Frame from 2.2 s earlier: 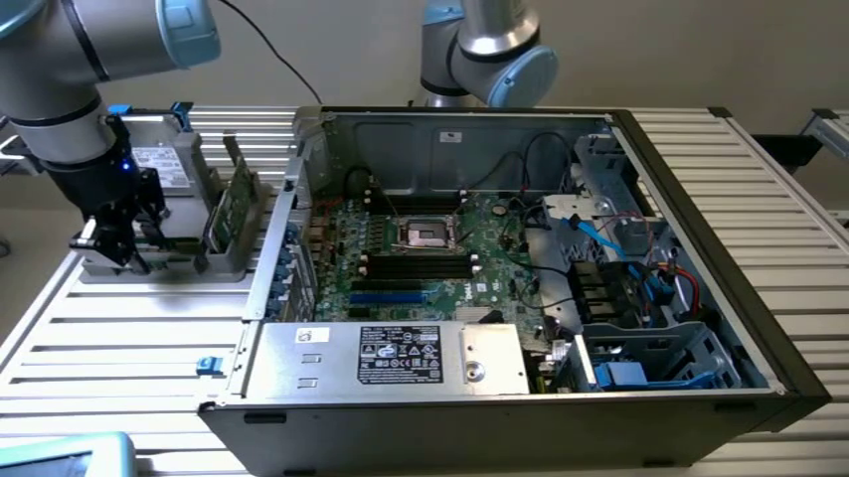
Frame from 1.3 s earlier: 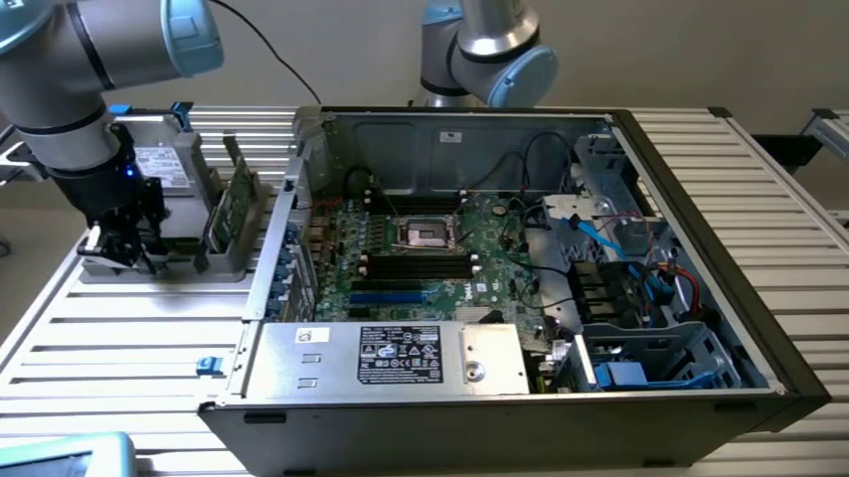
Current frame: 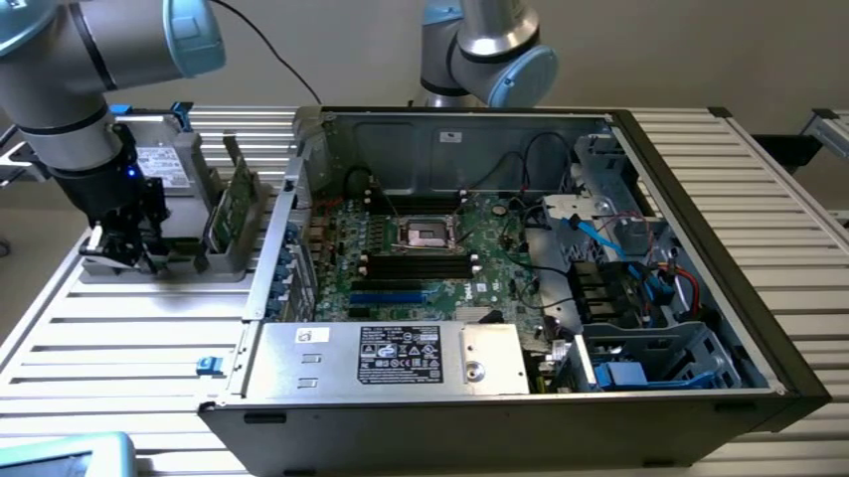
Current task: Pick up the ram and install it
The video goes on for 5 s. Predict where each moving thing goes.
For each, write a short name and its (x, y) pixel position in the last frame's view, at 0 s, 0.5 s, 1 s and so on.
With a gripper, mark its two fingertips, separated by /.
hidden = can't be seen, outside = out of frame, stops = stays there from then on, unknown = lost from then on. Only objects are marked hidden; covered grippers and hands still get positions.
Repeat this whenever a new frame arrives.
green RAM stick: (141, 260) (141, 260) (141, 260) (138, 256) (134, 252) (130, 248) (127, 244) (136, 254) (141, 260) stops
gripper: (158, 255)/(147, 272) (155, 260)/(150, 268) (154, 262)/(152, 265) (152, 259)/(150, 262) (148, 253)/(146, 256) (144, 247)/(143, 250) (141, 241)/(139, 244) (136, 234)/(134, 237) (135, 231)/(133, 234) (136, 232)/(134, 235) (140, 235)/(137, 243)

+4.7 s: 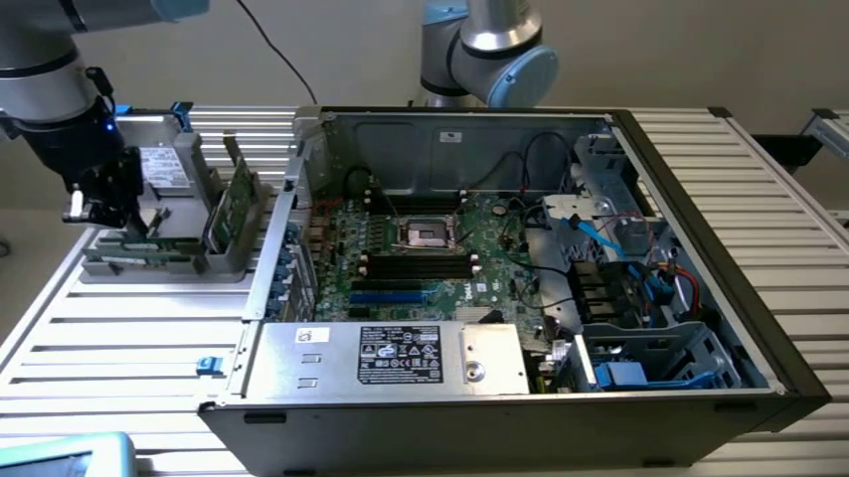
green RAM stick: (141, 260) (141, 260) (141, 260) (141, 260) (141, 260) (141, 260) (139, 258) (137, 254) (134, 251) (132, 247) (127, 241)
gripper: (137, 234)/(135, 238) (143, 234)/(135, 248) (147, 235)/(136, 256) (149, 239)/(139, 261) (152, 244)/(142, 266) (155, 247)/(145, 269) (156, 248)/(146, 269) (153, 254)/(149, 263) (151, 257)/(150, 259) (147, 250)/(146, 252) (140, 239)/(139, 241)

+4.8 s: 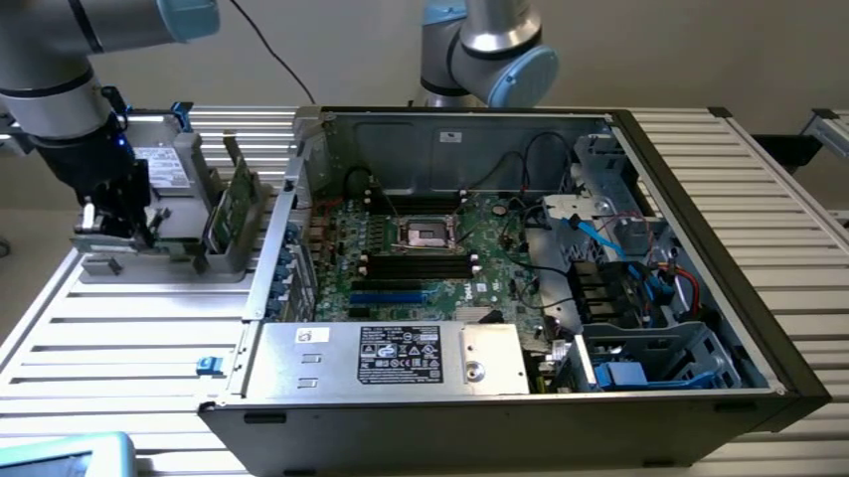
green RAM stick: (130, 245) (122, 234) (113, 222) (105, 211) (95, 197) (88, 182) (92, 174) (99, 167) (108, 158) (120, 152) (134, 146)
gripper: (143, 244)/(142, 246) (135, 232)/(135, 233) (127, 218)/(126, 220) (120, 207)/(119, 209) (111, 192)/(110, 194) (107, 179)/(106, 180) (111, 171)/(110, 173) (118, 164)/(117, 166) (129, 155)/(128, 157) (140, 148)/(139, 150) (151, 143)/(150, 145)

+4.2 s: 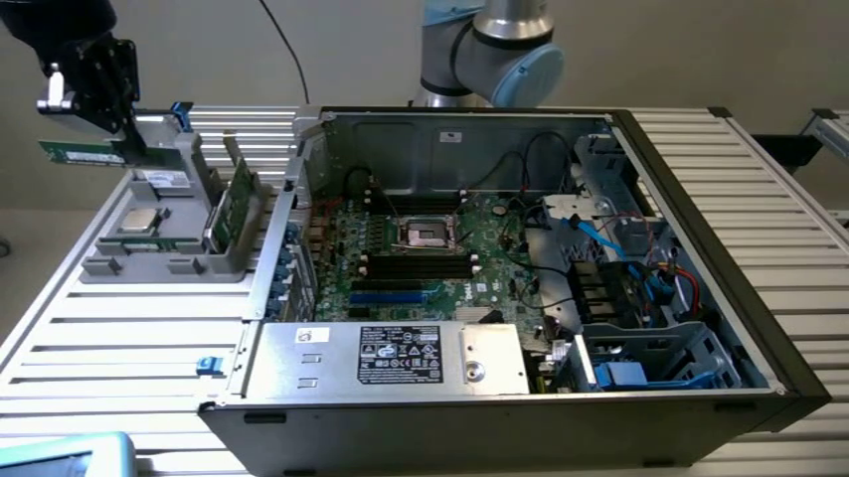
green RAM stick: (111, 155) (125, 150) (139, 144) (153, 139) (167, 133) (182, 130) (199, 128) (218, 127) (239, 127) (261, 127) (284, 127)
gripper: (133, 152)/(132, 154) (145, 146)/(144, 148) (156, 141)/(155, 143) (171, 137)/(170, 139) (185, 131)/(184, 132) (202, 124)/(202, 125) (218, 121)/(218, 123) (237, 121)/(236, 123) (258, 121)/(257, 123) (281, 121)/(280, 122) (304, 121)/(303, 122)

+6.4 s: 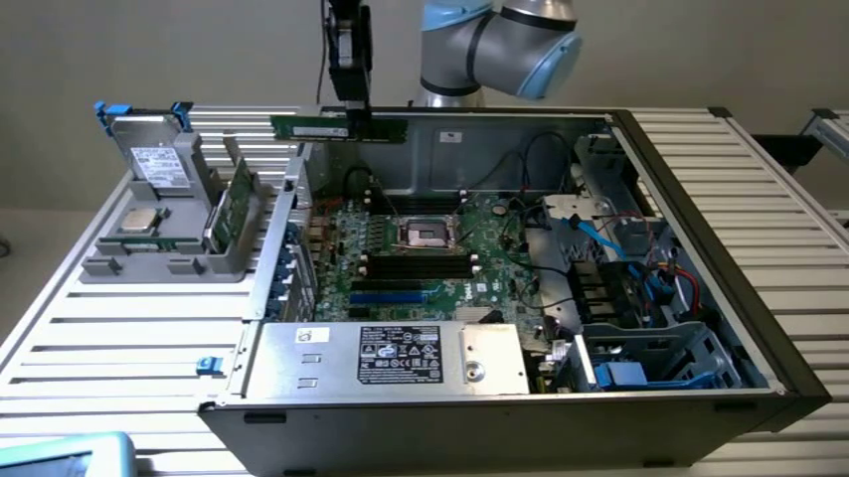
green RAM stick: (338, 130) (361, 132) (378, 133) (388, 133) (398, 133) (403, 134) (408, 134) (409, 134) (409, 137) stops
gripper: (358, 121)/(358, 123) (379, 123)/(379, 125) (400, 124)/(401, 126) (413, 123)/(414, 124) (417, 123)/(417, 125) (423, 124)/(423, 125) (427, 124)/(427, 126) (427, 124)/(427, 126) (427, 124)/(427, 126) (427, 127)/(427, 128) (427, 133)/(427, 134)

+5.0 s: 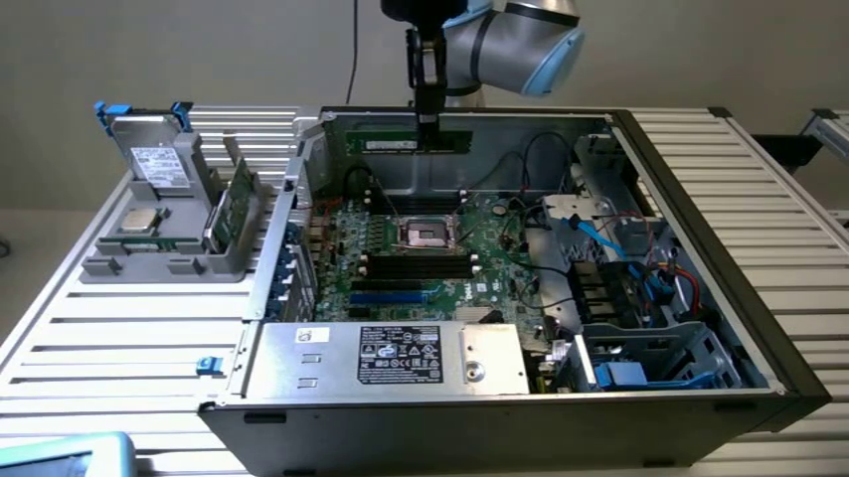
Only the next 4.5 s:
green RAM stick: (410, 143) (410, 149) (411, 154) (412, 160) (414, 167) (415, 174) (417, 181) (418, 189) (419, 194) (419, 197)
gripper: (427, 133)/(427, 134) (427, 139)/(427, 141) (427, 144)/(428, 146) (430, 150)/(430, 152) (432, 157)/(432, 158) (433, 164)/(433, 165) (434, 171)/(434, 172) (435, 179)/(435, 180) (436, 185)/(436, 186) (437, 189)/(437, 190)

